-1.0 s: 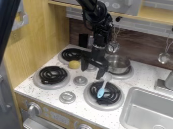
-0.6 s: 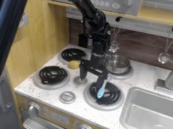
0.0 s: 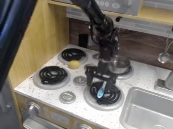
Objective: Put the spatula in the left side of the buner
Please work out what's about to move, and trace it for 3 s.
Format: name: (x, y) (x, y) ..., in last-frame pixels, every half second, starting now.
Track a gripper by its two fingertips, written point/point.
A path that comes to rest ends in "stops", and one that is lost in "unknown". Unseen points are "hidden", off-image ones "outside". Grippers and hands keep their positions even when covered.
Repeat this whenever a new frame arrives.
blue-handled spoon: (104, 85) (102, 84) (93, 79) (83, 73) (74, 68) (67, 69) (59, 70)
black robot gripper: (88, 86)/(108, 91) (89, 89)/(108, 95) (81, 83)/(96, 88) (73, 77)/(84, 81) (66, 71)/(72, 74) (59, 71)/(65, 75) (53, 72)/(59, 76)

